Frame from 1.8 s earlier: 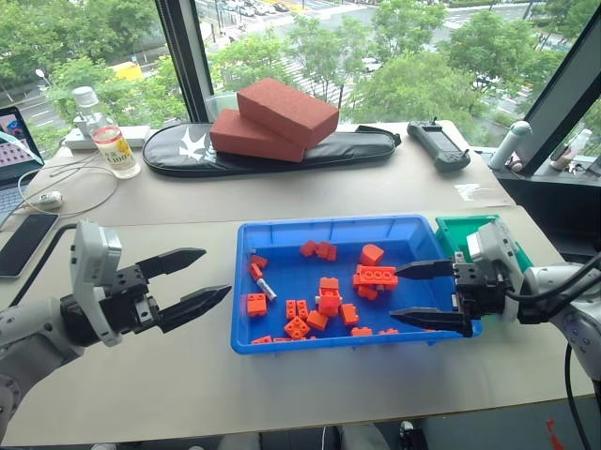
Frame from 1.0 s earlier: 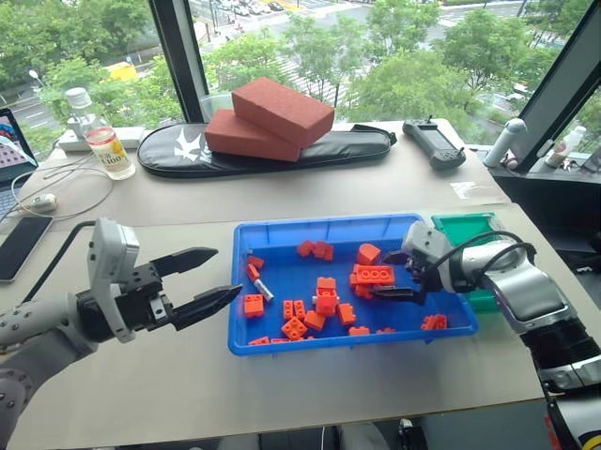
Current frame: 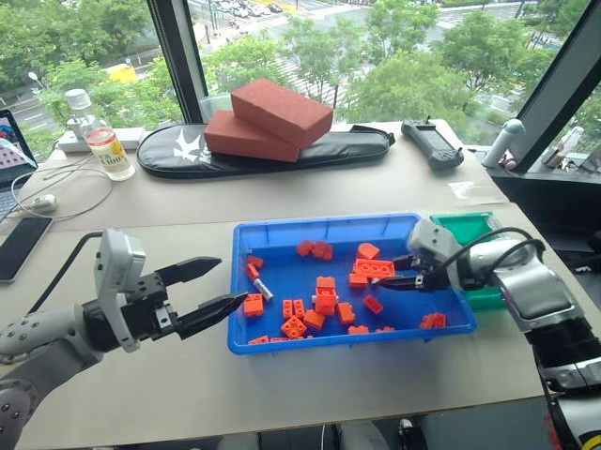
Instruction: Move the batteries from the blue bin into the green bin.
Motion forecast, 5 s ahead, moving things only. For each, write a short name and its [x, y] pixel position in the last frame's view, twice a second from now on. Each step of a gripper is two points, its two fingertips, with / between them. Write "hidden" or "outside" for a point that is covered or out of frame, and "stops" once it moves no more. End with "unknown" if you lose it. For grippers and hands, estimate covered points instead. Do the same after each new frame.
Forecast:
silver battery: hidden [377, 276] [377, 276] [377, 276] [394, 271] hidden hidden hidden hidden hidden hidden
long orange brick: [374, 269] [406, 315] [414, 325] stops
right gripper: [387, 262]/[376, 282] [423, 284]/[415, 317] [402, 269]/[391, 301] [382, 261]/[371, 289] [395, 259]/[387, 284] [393, 262]/[385, 291] [370, 270]/[362, 310] [344, 282]/[342, 329] [329, 276]/[334, 324] [318, 274]/[328, 319] [320, 283]/[328, 312]

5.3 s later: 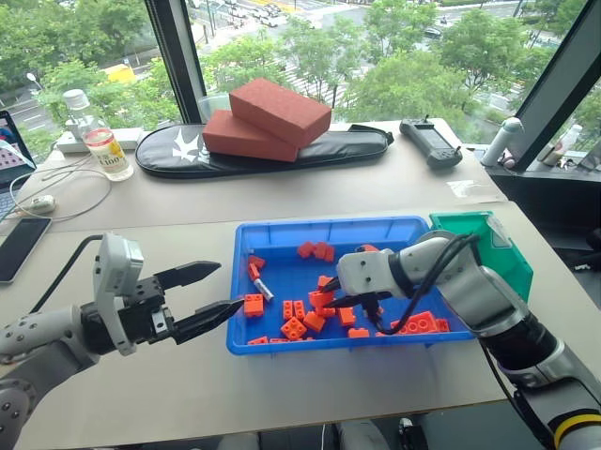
square orange brick: [321, 298] [388, 255] hidden hidden hidden hidden [388, 265] hidden hidden hidden [395, 267]
square orange brick: [327, 286] [327, 286] [327, 286] [327, 286] [326, 286] [339, 279] [395, 252] hidden hidden hidden [406, 256]
small orange brick: [325, 310] [325, 310] [325, 310] [325, 310] [325, 310] [325, 310] [325, 310] [325, 310] [325, 310] [335, 318] [335, 318]
right gripper: [320, 290]/[324, 306] [390, 247]/[387, 262] [358, 251]/[352, 278] [323, 257]/[316, 289] [331, 265]/[322, 290] [342, 268]/[338, 280] [397, 240]/[387, 261] [360, 255]/[353, 282] [323, 270]/[318, 303] [324, 285]/[321, 295] [365, 212]/[364, 217]

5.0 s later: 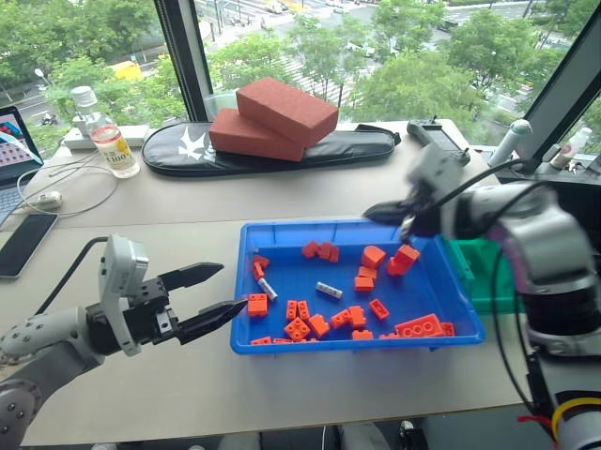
silver battery: [329, 290] [324, 289] [325, 288] [325, 284] [324, 276] [455, 226] hidden hidden [454, 252] stops
silver battery: [264, 289] [264, 289] [264, 289] [264, 289] [264, 289] [264, 289] [264, 289] [264, 289] [258, 291] [256, 291] [292, 266]
square orange brick: [406, 256] [399, 253] [399, 253] [399, 253] [399, 253] [399, 253] [399, 253] hidden [394, 251] stops
left gripper: [224, 266]/[248, 301] [227, 265]/[250, 300] [228, 265]/[252, 299] [228, 266]/[252, 301] [228, 266]/[252, 301] [229, 262]/[252, 298] [230, 261]/[252, 295] [211, 265]/[236, 298] [181, 284]/[205, 319] [182, 281]/[207, 318] [197, 281]/[219, 320]
right gripper: [365, 212]/[364, 217] [416, 220]/[413, 225] [349, 244]/[342, 257] [331, 271]/[322, 287] [326, 272]/[320, 279] [456, 225]/[449, 231] [461, 217]/[436, 227] [276, 267]/[268, 301] [269, 276]/[264, 302] [263, 285]/[259, 301] [299, 267]/[294, 278]

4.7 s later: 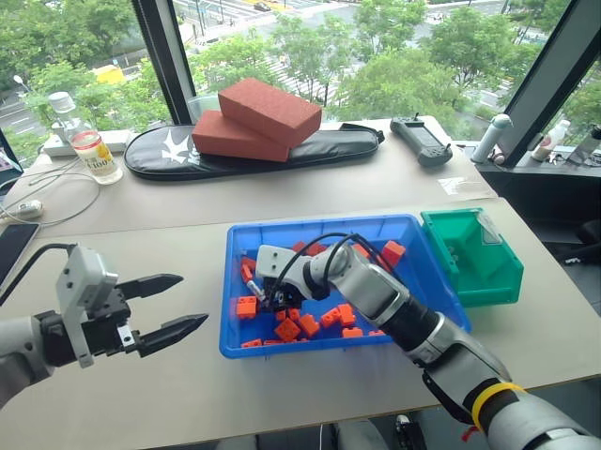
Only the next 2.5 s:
silver battery: [255, 291] [316, 249] [377, 208] [448, 210] [469, 237] hidden
left gripper: [183, 278]/[208, 315] [206, 282]/[226, 324] [229, 285]/[244, 333] [239, 286]/[251, 336] [239, 283]/[253, 331] [240, 275]/[254, 323]
right gripper: [262, 290]/[258, 302] [323, 252]/[318, 262] [385, 215]/[378, 222] [455, 218]/[448, 224] [464, 200]/[451, 212] [408, 214]/[398, 241]

